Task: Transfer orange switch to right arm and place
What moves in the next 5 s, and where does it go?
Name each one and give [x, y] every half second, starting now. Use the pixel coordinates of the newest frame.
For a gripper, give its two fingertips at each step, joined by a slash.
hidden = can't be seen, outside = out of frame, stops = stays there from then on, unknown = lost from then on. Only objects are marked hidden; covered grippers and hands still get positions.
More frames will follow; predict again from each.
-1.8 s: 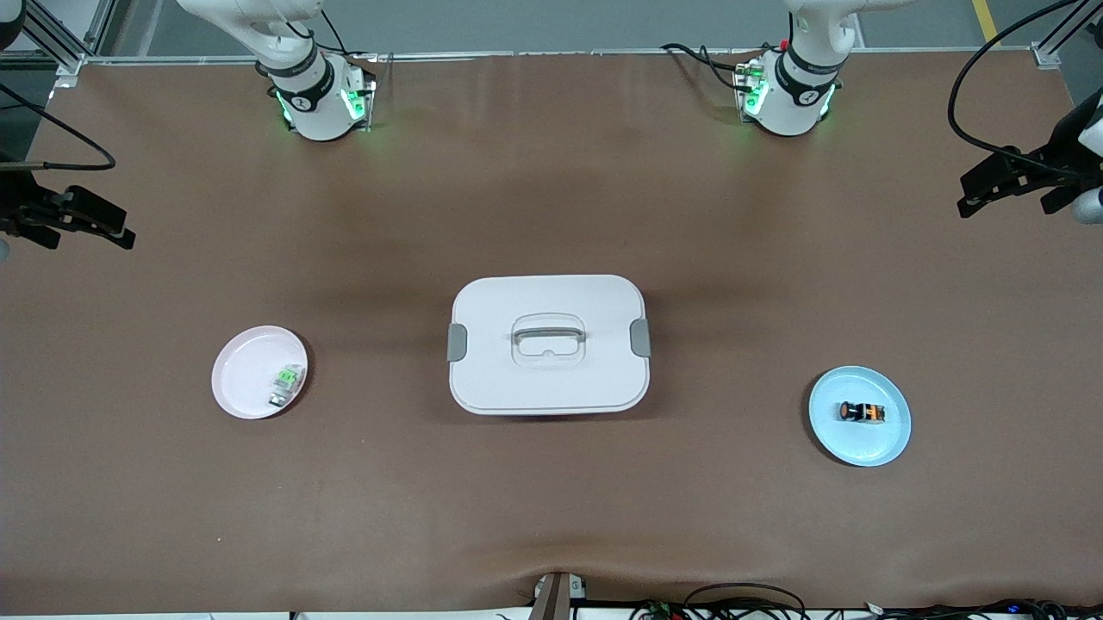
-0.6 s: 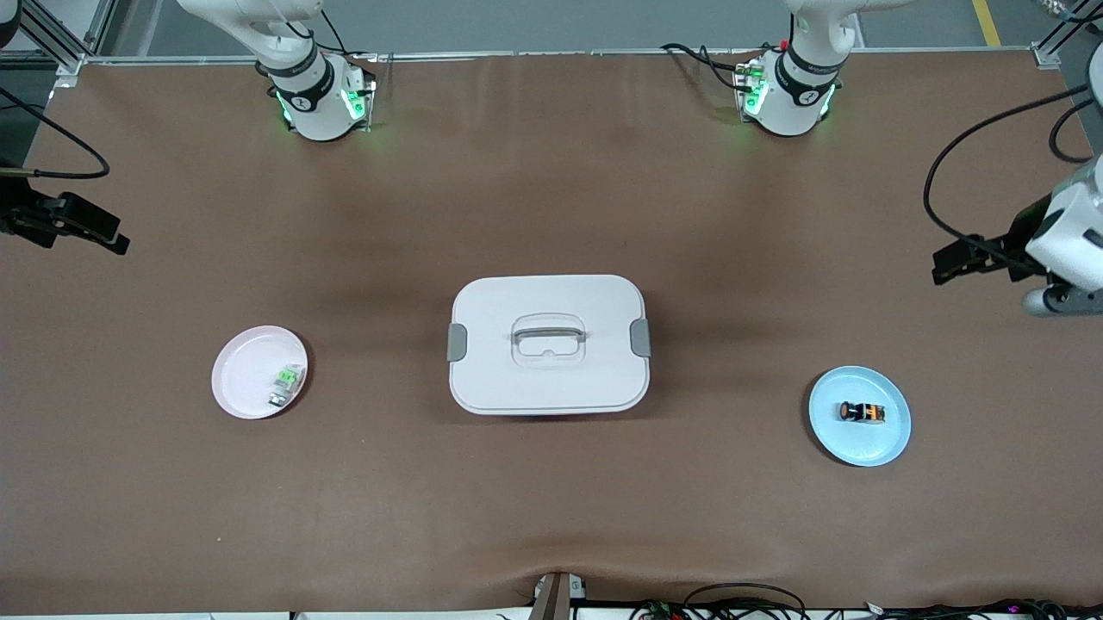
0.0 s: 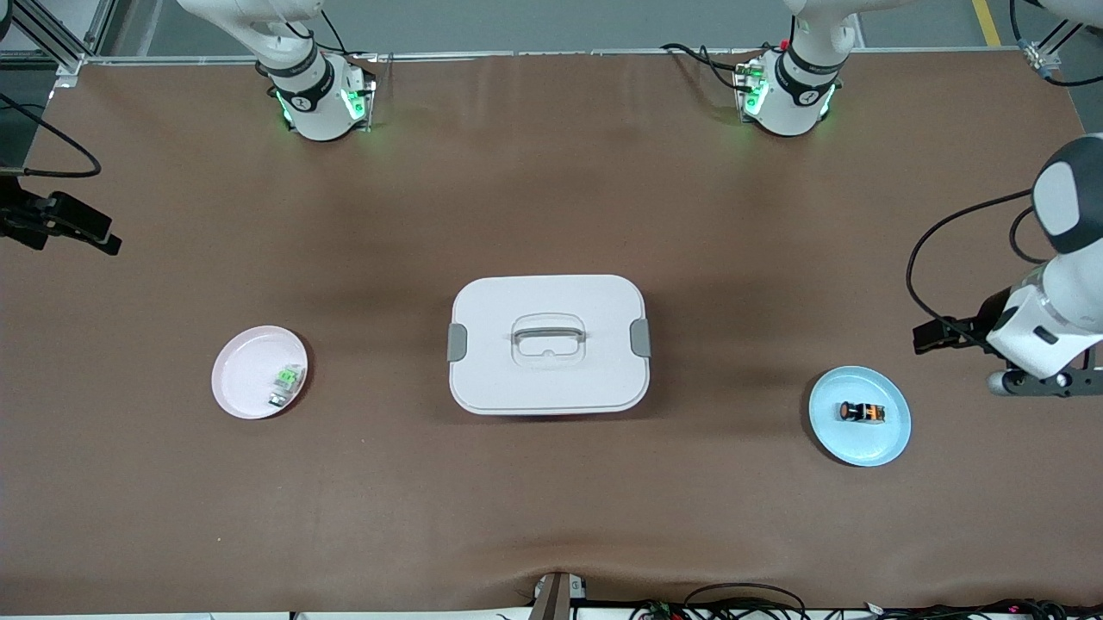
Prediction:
robot's left gripper: [919, 348]/[982, 347] [894, 377]/[953, 379] [865, 403]/[918, 406] [850, 404]/[901, 409] [851, 408]/[900, 413] [847, 409]/[895, 414] [841, 411]/[889, 416] [839, 411]/[886, 416] [839, 411]/[882, 415] stops

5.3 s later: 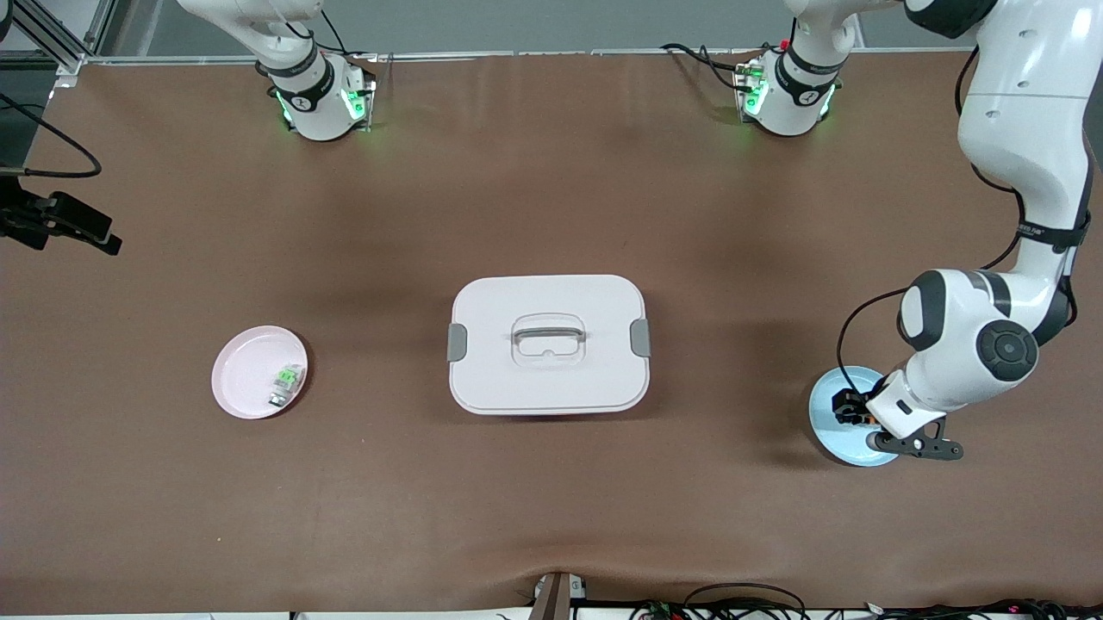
orange and black switch: [860, 410] [854, 375] [834, 330] [824, 307] hidden hidden hidden hidden [544, 225] stops
robot's left gripper: [840, 414]/[877, 419] [838, 380]/[876, 384] [824, 340]/[863, 341] [784, 290]/[822, 285] [708, 259]/[745, 247] [634, 248]/[667, 226] [581, 278]/[604, 244] [552, 277]/[570, 238] [527, 249]/[547, 210] stops
robot's right gripper: [47, 244]/[116, 248] [44, 243]/[112, 248] [35, 242]/[104, 247] [52, 252]/[119, 257] [61, 255]/[128, 258] [149, 254]/[198, 253] [227, 244]/[269, 250] [295, 223]/[330, 238] [386, 221]/[426, 225] [444, 215]/[486, 211] [478, 213]/[514, 217]

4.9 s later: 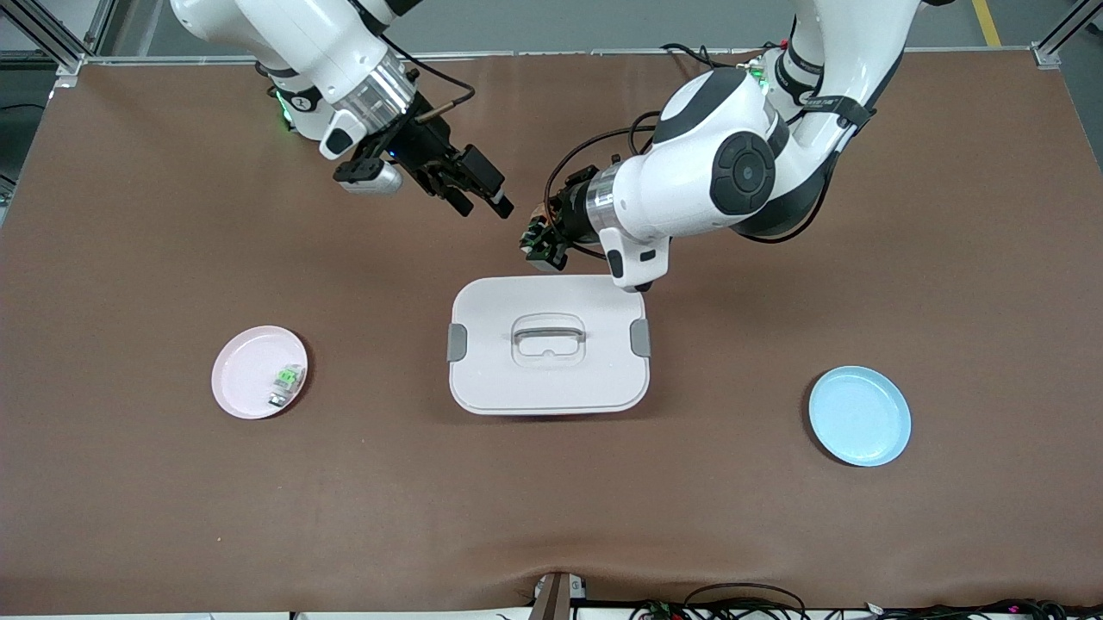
orange and black switch: [541, 219] [541, 219] [543, 220] [544, 221] [545, 222] [545, 223] [541, 233] [496, 254] [420, 278] [345, 302] [274, 312]
robot's left gripper: [526, 245]/[546, 206] [527, 246]/[547, 207] [529, 247]/[548, 208] [529, 247]/[549, 208] [531, 249]/[551, 210] [531, 253]/[554, 206] [536, 256]/[561, 203] [601, 275]/[629, 224] [709, 283]/[752, 244] [806, 307]/[861, 280] [919, 323]/[985, 305]
robot's right gripper: [472, 213]/[509, 215] [507, 215]/[543, 220] [530, 215]/[566, 222] [539, 220]/[569, 226] [549, 223]/[566, 226] [549, 223]/[566, 226] [543, 230]/[563, 227] [502, 245]/[524, 236] [418, 279]/[437, 264] [322, 313]/[337, 293] [254, 324]/[266, 303]

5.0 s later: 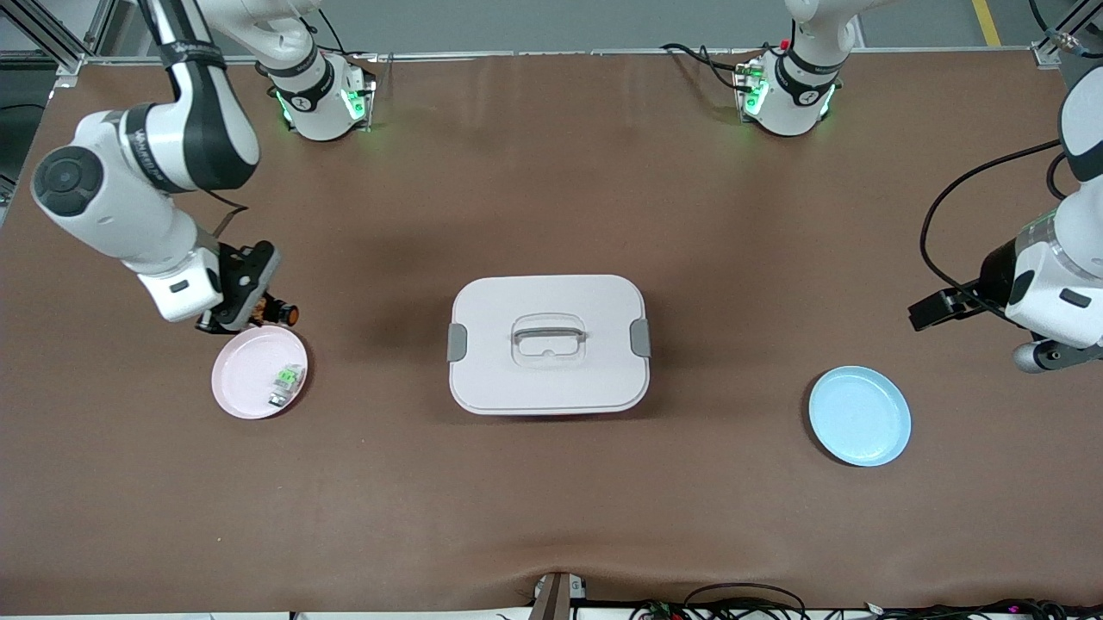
orange and black switch: [276, 312] [238, 322] [237, 329] [247, 338] [252, 349] [261, 358] [258, 362] stops
robot's left gripper: [916, 323]/[981, 304] [971, 299]/[1047, 286] [978, 278]/[1059, 265] [966, 256]/[1046, 245] [950, 236]/[1027, 230] [941, 220]/[1018, 215] [939, 218]/[1016, 214] [941, 215]/[1017, 210] stops
robot's right gripper: [258, 324]/[270, 302] [218, 336]/[229, 316] [219, 342]/[229, 323] [230, 350]/[240, 331] [235, 360]/[245, 342] [246, 371]/[255, 353] [236, 373]/[245, 355] [237, 374]/[246, 357] [231, 383]/[251, 347] [219, 392]/[239, 348] [173, 392]/[203, 345]

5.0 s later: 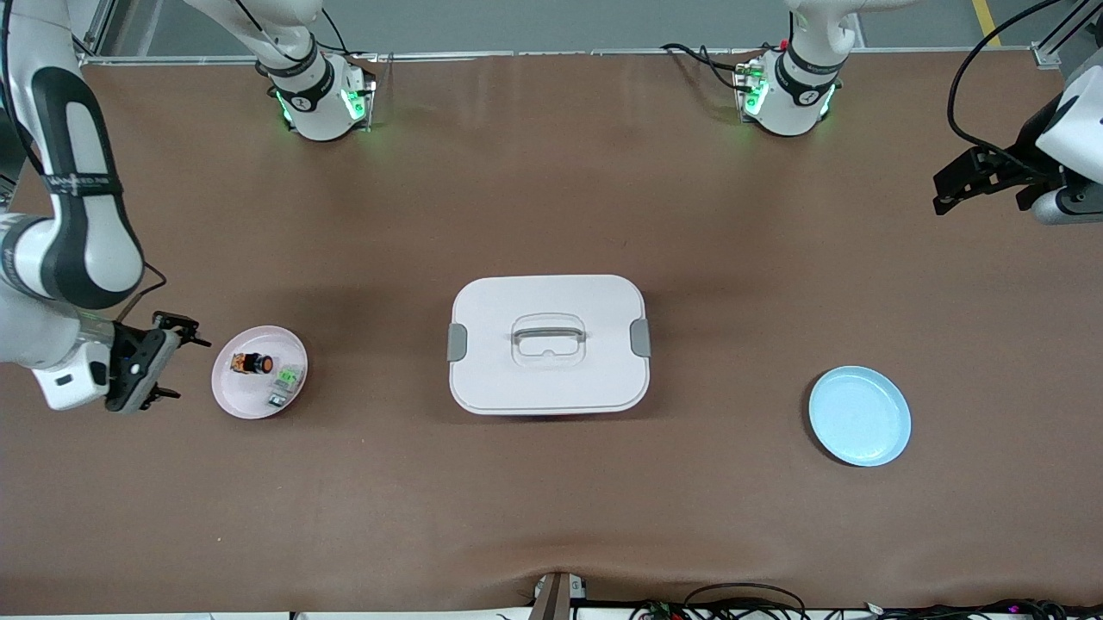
robot's right gripper: [176, 392]/[205, 346] [123, 370]/[171, 333] [108, 328]/[167, 306] [78, 273]/[146, 280] [60, 255]/[129, 264] [57, 237]/[125, 246] [61, 231]/[124, 238] [70, 223]/[137, 229] [63, 223]/[131, 229] [53, 219]/[121, 226] [52, 219]/[120, 226]

